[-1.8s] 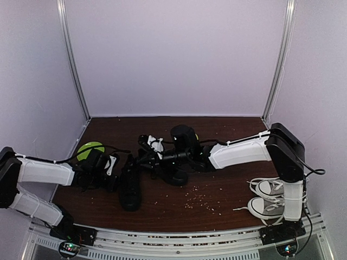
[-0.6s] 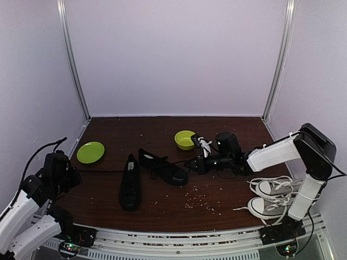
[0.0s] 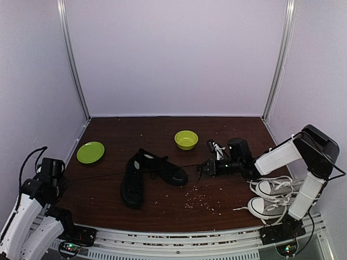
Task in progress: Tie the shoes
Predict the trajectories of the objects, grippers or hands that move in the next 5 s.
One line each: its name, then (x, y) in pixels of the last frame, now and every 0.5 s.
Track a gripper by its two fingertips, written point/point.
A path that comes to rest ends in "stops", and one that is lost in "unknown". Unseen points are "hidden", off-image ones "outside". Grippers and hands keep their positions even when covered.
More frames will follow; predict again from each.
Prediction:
left gripper: (69, 180)/(68, 181) (68, 181)/(67, 182) (70, 182)/(69, 183) (86, 158)/(85, 159) (99, 134)/(99, 136) (98, 131)/(98, 133) (98, 133)/(98, 135) (113, 163)/(112, 165) (127, 193)/(126, 195) (132, 187)/(129, 194) (122, 163)/(120, 166)
right gripper: (196, 168)/(197, 170) (192, 161)/(193, 163) (191, 165)/(191, 166) (173, 181)/(177, 182) (149, 189)/(155, 190) (122, 169)/(127, 172) (121, 166)/(124, 169) (123, 163)/(125, 166) stops

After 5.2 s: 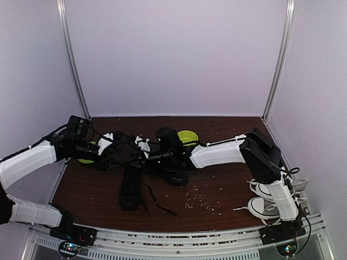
right gripper: (125, 162)/(126, 164) (126, 162)/(127, 165) (131, 164)/(135, 168) (156, 197)/(161, 198) (164, 198)/(170, 199) (145, 146)/(147, 147) (126, 138)/(128, 140) (125, 150)/(129, 154) (132, 154)/(137, 158) (126, 160)/(131, 163) (123, 163)/(125, 165)

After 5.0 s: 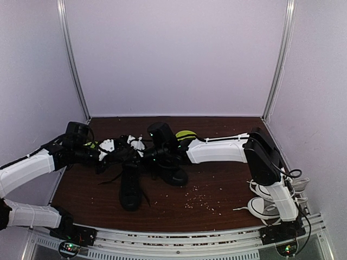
left gripper: (123, 160)/(122, 161) (118, 160)/(117, 163) (110, 181)/(105, 183) (106, 181)/(103, 182) (102, 180)/(100, 180) (98, 179)/(96, 179) (97, 181)/(95, 181) (109, 199)/(107, 200) (122, 197)/(120, 198) (127, 189)/(124, 190) (134, 186)/(130, 188)
right gripper: (123, 163)/(125, 165) (123, 164)/(124, 166) (123, 165)/(124, 167) (122, 166)/(123, 167) (122, 165)/(123, 167) (123, 165)/(124, 167) (123, 165)/(124, 166) (123, 165)/(124, 166) (126, 161)/(127, 163) (131, 158)/(133, 160) (132, 161)/(134, 163)

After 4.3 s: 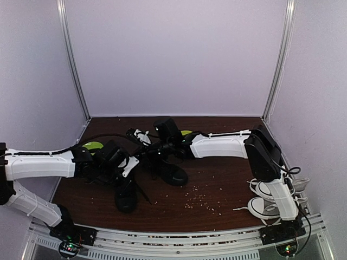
left gripper: (125, 191)/(123, 191) (131, 187)/(128, 189) (138, 184)/(134, 186) (143, 179)/(139, 183) (138, 172)/(135, 176) (123, 160)/(120, 164) (112, 153)/(110, 156) (119, 169)/(116, 173) (122, 167)/(119, 171) (122, 166)/(120, 169) (120, 166)/(119, 167)
right gripper: (131, 157)/(133, 159) (132, 160)/(134, 162) (132, 163)/(135, 166) (130, 168)/(133, 171) (126, 173)/(130, 175) (125, 173)/(129, 176) (124, 173)/(127, 176) (120, 169)/(122, 170) (120, 170)/(121, 172) (120, 170)/(122, 172) (131, 175)/(135, 177)

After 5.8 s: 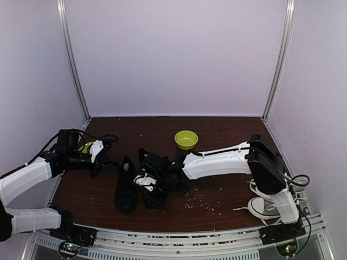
right gripper: (147, 206)/(158, 208) (146, 206)/(152, 207) (142, 205)/(144, 206) (129, 204)/(131, 205) (110, 205)/(114, 207) (123, 205)/(131, 207) (124, 185)/(133, 188) (125, 188)/(131, 190) (132, 189)/(134, 190) (145, 191)/(147, 192) (152, 188)/(154, 189)

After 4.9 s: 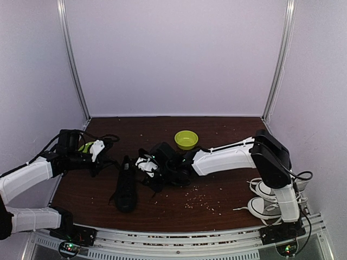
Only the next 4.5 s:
left gripper: (118, 162)/(117, 164) (118, 162)/(117, 164) (118, 162)/(117, 164) (117, 163)/(116, 165) (117, 168)/(114, 172) (122, 177)/(118, 181) (127, 175)/(123, 179) stops
right gripper: (154, 190)/(156, 191) (147, 183)/(149, 184) (136, 178)/(140, 180) (130, 176)/(134, 179) (132, 176)/(133, 178) (131, 176)/(133, 178) (131, 176)/(133, 178) (131, 175)/(133, 177) (132, 167)/(136, 170) (136, 165)/(141, 168)

